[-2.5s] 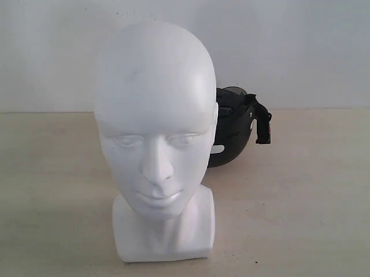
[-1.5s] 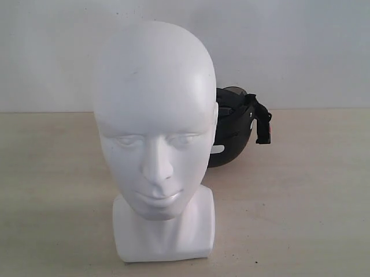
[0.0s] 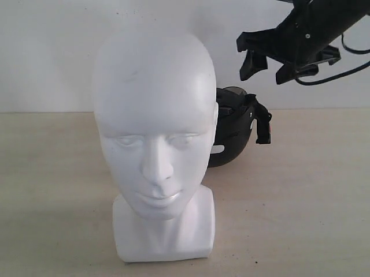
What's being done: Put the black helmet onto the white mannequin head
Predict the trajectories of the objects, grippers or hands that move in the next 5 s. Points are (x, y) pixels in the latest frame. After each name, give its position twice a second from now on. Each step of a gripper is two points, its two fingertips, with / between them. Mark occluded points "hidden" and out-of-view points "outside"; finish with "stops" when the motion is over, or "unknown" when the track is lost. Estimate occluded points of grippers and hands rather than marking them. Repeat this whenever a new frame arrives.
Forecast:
black helmet with tinted visor: (212, 127) (212, 127) (206, 126) (214, 132) (246, 145) (277, 165) (296, 185) (310, 192) (316, 194) (317, 192) (317, 190)
right gripper: (243, 80)/(279, 84) (230, 99)/(258, 117) (231, 107)/(244, 118) (250, 122)/(259, 129) (287, 125)/(295, 128) (328, 134)/(339, 133) (350, 188)/(362, 193) (347, 198)/(365, 204) (345, 171)/(363, 172) (344, 118)/(360, 112) (301, 129)/(310, 126)

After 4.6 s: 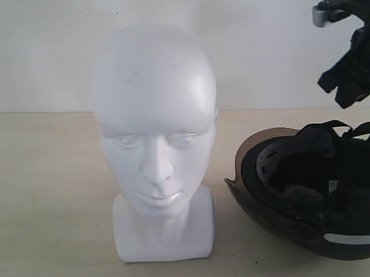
black helmet with tinted visor: (317, 192) (317, 191) (317, 192) (313, 191) (322, 189) (335, 189) (337, 187) (335, 185) (340, 187) (346, 190) (349, 192)
right gripper: (343, 108)/(360, 100) (299, 140)/(311, 138) (294, 193)/(319, 195) (319, 210)/(340, 210) (330, 213)/(348, 214) (313, 211)/(328, 215) (303, 216)/(317, 217) (296, 222)/(309, 219) (292, 219)/(304, 218) (288, 215)/(299, 216) (284, 210)/(293, 213)

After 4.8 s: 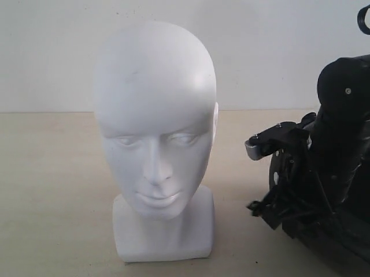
black helmet with tinted visor: (350, 192) (348, 192) (347, 192) (330, 185) (325, 127) (329, 53) (362, 8) (361, 0) (319, 0) (261, 0) (193, 1)
right gripper: (286, 212)/(296, 215) (281, 207)/(290, 210) (275, 202)/(283, 205) (263, 173)/(271, 176) (260, 107)/(268, 110) (274, 23)/(282, 26) outside outside outside outside outside

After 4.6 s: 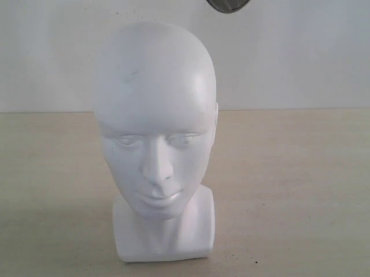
black helmet with tinted visor: (249, 0) (179, 1) (109, 2) (62, 7) (50, 16) (38, 26) (52, 32) (66, 35) (78, 36) (89, 37) (102, 39)
right gripper: outside outside outside outside outside (136, 0)/(145, 0) (159, 0)/(166, 0) (176, 0)/(183, 0) (185, 0)/(192, 0) (194, 0)/(200, 0) (207, 4)/(213, 2)

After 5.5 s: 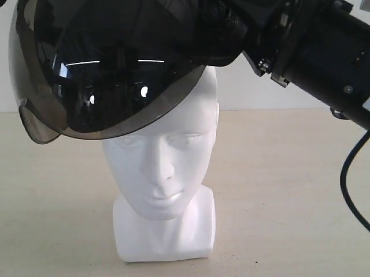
black helmet with tinted visor: (120, 42) (129, 48) (136, 56) (138, 70) (143, 86) (146, 87) (148, 88) (151, 89) (152, 89) (154, 88) (155, 88)
right gripper: (231, 16)/(237, 9) (240, 29)/(247, 21) (247, 41)/(254, 32) (247, 49)/(253, 40) (249, 60)/(255, 50) (252, 70)/(257, 60) (255, 80)/(259, 70) (258, 89)/(261, 78) (257, 89)/(261, 79) (256, 89)/(259, 77) (259, 84)/(263, 70)
left gripper: outside outside (93, 0)/(88, 0) (127, 1)/(123, 0) (160, 3)/(157, 0) (165, 4)/(163, 0) (171, 5)/(168, 0) (176, 6)/(173, 0) stops

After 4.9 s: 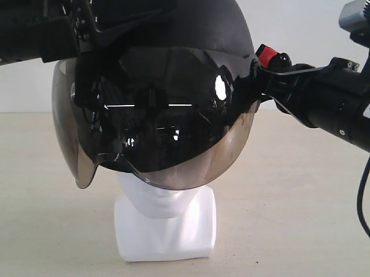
black helmet with tinted visor: (155, 87) (154, 92) (153, 93) (151, 93) (150, 93) (150, 93) (150, 94) (151, 98) (151, 103) stops
right gripper: (253, 85)/(257, 72) (280, 78)/(286, 63) (301, 79)/(316, 56) (339, 6)/(347, 0) outside outside (107, 35)/(119, 38) (107, 63)/(119, 68) (107, 92)/(120, 98) (110, 112)/(123, 119) (114, 132)/(125, 140)
left gripper: (176, 6)/(173, 0) (177, 11)/(176, 0) (178, 14)/(176, 2) (184, 9)/(183, 0) (188, 0)/(185, 0) (178, 0)/(175, 0) (168, 0)/(165, 0) (163, 0)/(161, 0) (159, 0)/(157, 0) (156, 0)/(153, 0) (152, 0)/(150, 0)

